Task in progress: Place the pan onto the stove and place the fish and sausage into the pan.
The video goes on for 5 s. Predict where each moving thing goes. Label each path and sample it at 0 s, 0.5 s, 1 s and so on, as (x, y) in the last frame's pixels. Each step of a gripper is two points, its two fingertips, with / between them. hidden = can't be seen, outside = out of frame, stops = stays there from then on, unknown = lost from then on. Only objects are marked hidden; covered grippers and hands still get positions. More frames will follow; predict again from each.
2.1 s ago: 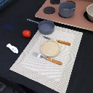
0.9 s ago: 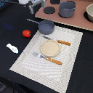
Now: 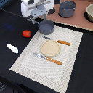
gray pan with long handle: (45, 27) (45, 27) (45, 27) (45, 27) (45, 27) (46, 27) (47, 23) (49, 18) (49, 14) (49, 10) (48, 6)
gripper: (34, 22)/(45, 17) (34, 26)/(44, 22) (34, 29)/(44, 26) (34, 31)/(44, 27) (36, 30)/(42, 28) (39, 29)/(40, 29) (41, 27)/(41, 27) (42, 21)/(42, 21) (43, 16)/(43, 16) (43, 13)/(43, 13) (42, 9)/(42, 8)

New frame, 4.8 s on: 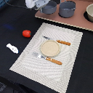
gray pan with long handle: (48, 7) (48, 5) (48, 6) (48, 7) stops
gripper: (42, 10)/(42, 10) (43, 8)/(43, 8) (43, 7)/(44, 7) (45, 9)/(45, 8) (45, 10)/(45, 10) (45, 10)/(46, 9) (43, 6)/(49, 2) (37, 3)/outside (29, 6)/(40, 0) (20, 15)/(32, 9) (10, 27)/(24, 21)

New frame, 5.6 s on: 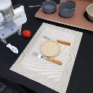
white toy fish: (13, 49) (13, 49) (13, 49) (13, 49) (13, 49) (13, 45) (18, 33) (27, 17) (38, 6) (45, 1) (49, 0)
gripper: (5, 40)/(18, 33) (6, 46)/(17, 38) (7, 49)/(18, 42) (8, 51)/(18, 43) (10, 49)/(15, 45) (11, 47)/(14, 44) (15, 32)/(18, 29) (27, 14)/(29, 12) (37, 4)/(39, 2) outside outside

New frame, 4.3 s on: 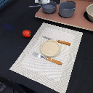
white toy fish: (43, 1) (48, 0) (51, 1) (51, 5) (49, 7) stops
gripper: outside outside outside (51, 4)/(52, 2) (51, 4)/outside (51, 4)/outside (47, 5)/outside (42, 11)/(48, 4) (32, 22)/(40, 15) (27, 26)/(35, 19) (25, 30)/(33, 23)

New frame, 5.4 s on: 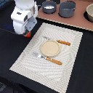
red toy sausage: (27, 34) (27, 34) hidden hidden hidden (32, 28) (36, 19) (42, 6) (47, 1) (50, 1) (50, 3)
gripper: (26, 33)/(32, 25) (26, 36)/(32, 28) (26, 38)/(31, 30) (25, 38)/(30, 30) (26, 37)/(30, 31) (28, 35)/(31, 30) (35, 20)/(38, 16) (42, 7)/(44, 3) (48, 0)/outside (51, 1)/outside (50, 4)/(51, 0)

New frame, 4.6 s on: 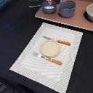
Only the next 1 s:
red toy sausage: (50, 1) (49, 3) (49, 6)
gripper: (51, 2)/outside (50, 5)/outside outside

